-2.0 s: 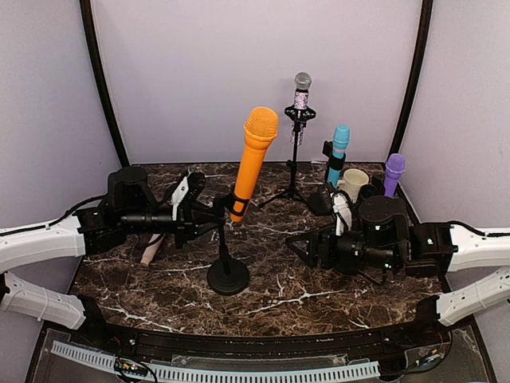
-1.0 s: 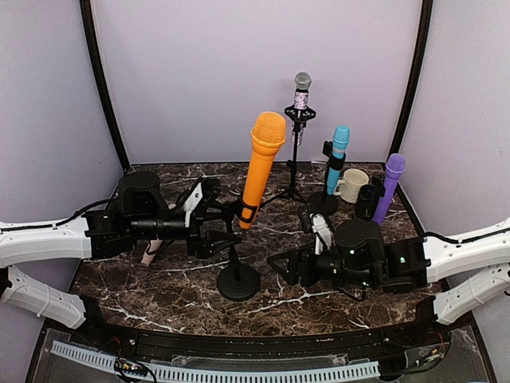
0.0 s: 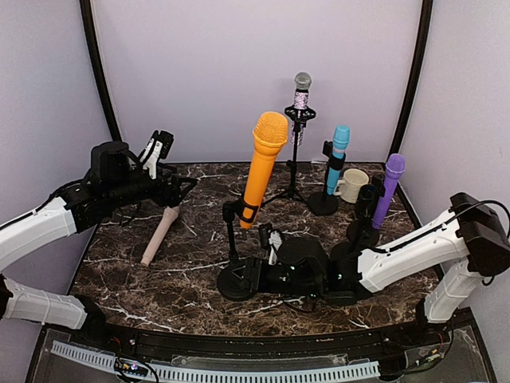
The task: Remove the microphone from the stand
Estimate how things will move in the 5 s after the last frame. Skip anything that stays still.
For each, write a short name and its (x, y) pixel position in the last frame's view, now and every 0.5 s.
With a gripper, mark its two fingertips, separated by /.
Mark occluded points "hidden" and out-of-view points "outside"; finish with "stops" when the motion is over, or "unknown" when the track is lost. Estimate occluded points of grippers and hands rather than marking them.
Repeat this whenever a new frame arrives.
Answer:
orange microphone: (261, 165) (260, 165) (258, 169) (253, 194) (244, 212) (239, 213) (239, 213) (240, 213) (236, 214) (240, 220) (246, 225)
black round-base stand with ring clip: (237, 260) (237, 260) (237, 261) (236, 265) (236, 267) (236, 268) (236, 268) (237, 268) (234, 270) stops
left gripper: (178, 168)/(198, 181) (168, 166)/(188, 177) (166, 164)/(186, 176) (166, 165)/(187, 176) (178, 170)/(195, 187) (193, 180)/(203, 201) (207, 192)/(214, 216) (227, 222)/(227, 234) (228, 232)/(227, 241) (219, 230)/(221, 243) (221, 238)/(221, 256)
right gripper: (231, 272)/(237, 264) (228, 270)/(234, 262) (230, 270)/(235, 263) (231, 270)/(236, 263) (233, 272)/(237, 264) (235, 278)/(241, 269) (237, 289)/(250, 278) (236, 251)/(266, 236) (225, 226)/(257, 219) (223, 221)/(254, 216) (225, 227)/(257, 217)

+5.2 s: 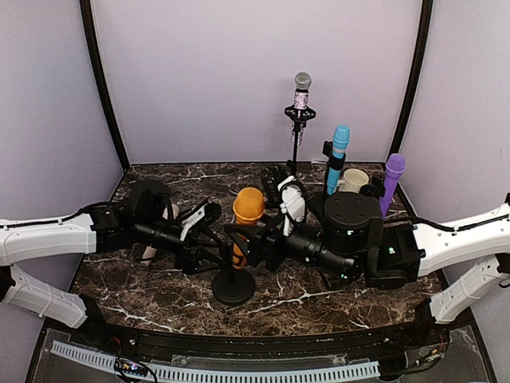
orange microphone: (245, 225) (247, 229) (250, 224) (252, 222) (255, 219) (262, 208) (270, 193) (278, 178) (282, 167) (277, 165) (261, 179)
black round-base stand with ring clip: (233, 274) (233, 274) (234, 276) (236, 276) (241, 275) (244, 273) (246, 272) stops
left gripper: (226, 247)/(225, 265) (233, 251)/(231, 259) (235, 252)/(234, 259) (239, 251)/(237, 258) (244, 249)/(242, 256) (246, 249)/(245, 257) (246, 252)/(245, 260) (246, 255)/(245, 264) (246, 237)/(249, 251) (245, 179)/(261, 207) (259, 197)/(268, 213)
right gripper: (224, 227)/(257, 217) (225, 229)/(257, 221) (232, 224)/(256, 221) (236, 220)/(257, 219) (239, 218)/(260, 215) (248, 205)/(268, 204) (256, 187)/(277, 187) (265, 169)/(286, 170) (269, 156)/(290, 158) (262, 154)/(283, 154) (247, 169)/(266, 165)

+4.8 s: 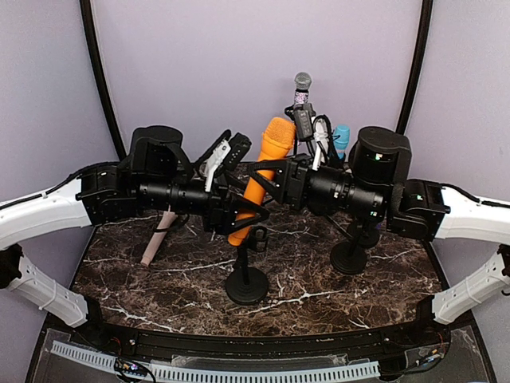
orange microphone: (261, 177) (252, 187) (208, 219) (186, 240) (185, 249) (184, 252) (180, 251) (171, 247) stops
black round-base stand with ring clip: (248, 270) (248, 270) (248, 270) (248, 270) (248, 270) (251, 266) (274, 257) (310, 247) (315, 250) (315, 254) (315, 255)
left gripper: (257, 193)/(269, 215) (252, 205)/(257, 216) (206, 223)/(212, 238) (183, 237)/(189, 253) (182, 245)/(186, 262) (183, 246)/(188, 264) (180, 238)/(187, 253) (174, 224)/(184, 235) (169, 218)/(179, 225) (167, 213)/(178, 220) (167, 209)/(177, 217)
right gripper: (248, 168)/(266, 164) (248, 184)/(268, 177) (262, 254)/(280, 237) (260, 284)/(275, 268) (242, 276)/(253, 271) (245, 272)/(254, 268) (269, 263)/(278, 260) (305, 255)/(314, 251) (310, 256)/(319, 253) (303, 270)/(318, 261) (302, 283)/(320, 270)

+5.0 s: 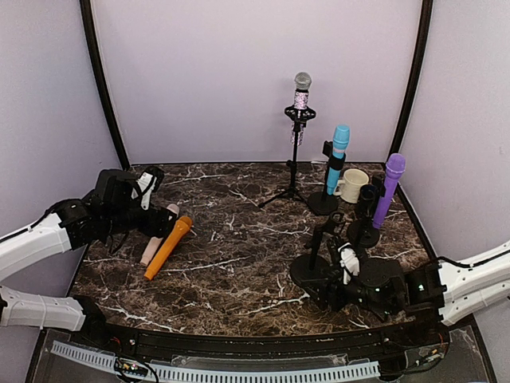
purple microphone: (387, 190) (387, 190) (387, 190) (387, 190) (387, 190) (387, 190) (387, 187) (388, 188) (393, 179) (399, 162) (400, 141)
black round-base stand with spring clamp: (368, 215) (368, 215) (368, 215) (368, 215) (368, 215) (368, 215) (368, 214) (368, 215) (372, 207) (377, 192) (375, 174)
right gripper: (302, 284)/(320, 271) (315, 217)/(328, 210) (357, 180)/(366, 169) (373, 187)/(380, 175) (373, 191)/(380, 180) (374, 191)/(381, 180) (376, 193)/(381, 183) (379, 194)/(384, 184) (384, 183)/(389, 174) (390, 164)/(395, 156) (391, 141)/(397, 134)

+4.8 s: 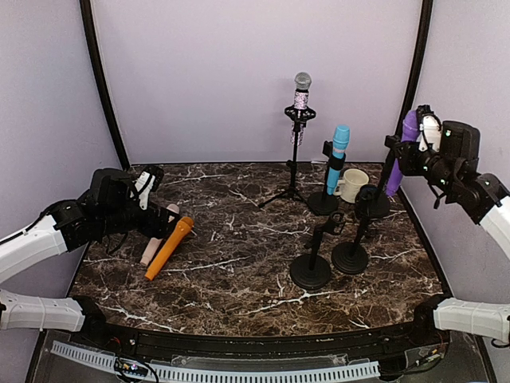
purple microphone: (402, 152) (397, 125) (341, 150) (272, 190) (225, 222) (219, 238) (219, 242) stops
black round-base stand with spring clamp: (381, 183) (366, 160) (317, 190) (258, 234) (218, 267) (213, 279) (214, 281) stops
left gripper: (170, 209)/(180, 216) (170, 209)/(180, 216) (170, 208)/(182, 218) (170, 207)/(184, 219) (174, 207)/(186, 223) (182, 211)/(189, 232) (190, 221)/(195, 244) (196, 233)/(202, 259) (201, 238)/(205, 261) (210, 248)/(211, 263) (216, 253)/(215, 262)
right gripper: (394, 152)/(399, 144) (386, 123)/(394, 119) (329, 151)/(338, 146) (260, 194)/(268, 188) (213, 229)/(221, 222) (210, 241)/(223, 225) (210, 234)/(230, 210) (194, 224)/(214, 217) (195, 227)/(216, 221) (196, 230)/(217, 225) (198, 232)/(219, 226)

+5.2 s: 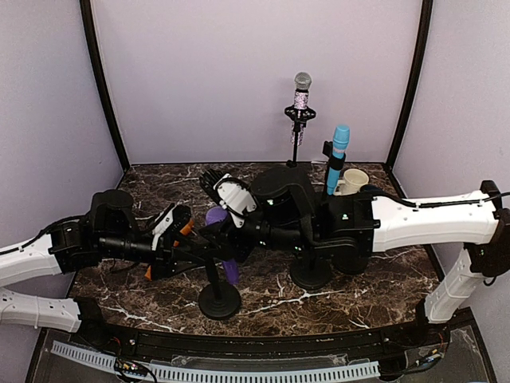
purple microphone: (222, 242) (241, 228) (235, 226) (230, 224) (205, 225) (192, 238) (184, 240) (196, 250) (200, 253) stops
black round-base stand with spring clamp: (217, 282) (217, 282) (215, 282) (212, 283) (213, 283) (213, 283) (213, 282) (216, 267) (250, 237) (288, 216) (307, 211)
left gripper: (216, 254)/(215, 261) (216, 254)/(215, 261) (213, 253)/(212, 261) (209, 253)/(209, 261) (210, 253)/(209, 261) (210, 253)/(209, 261) (210, 252)/(209, 260) (213, 238)/(213, 246) (250, 207)/(249, 214) (291, 185)/(289, 192) (311, 180)/(309, 188)
right gripper: (199, 231)/(219, 226) (217, 213)/(237, 208) (217, 203)/(233, 198) (218, 194)/(229, 188) (201, 198)/(211, 194) (193, 210)/(203, 206) (190, 218)/(200, 208) (210, 169)/(219, 161) (291, 146)/(302, 138) (329, 152)/(339, 144) (334, 158)/(342, 151)

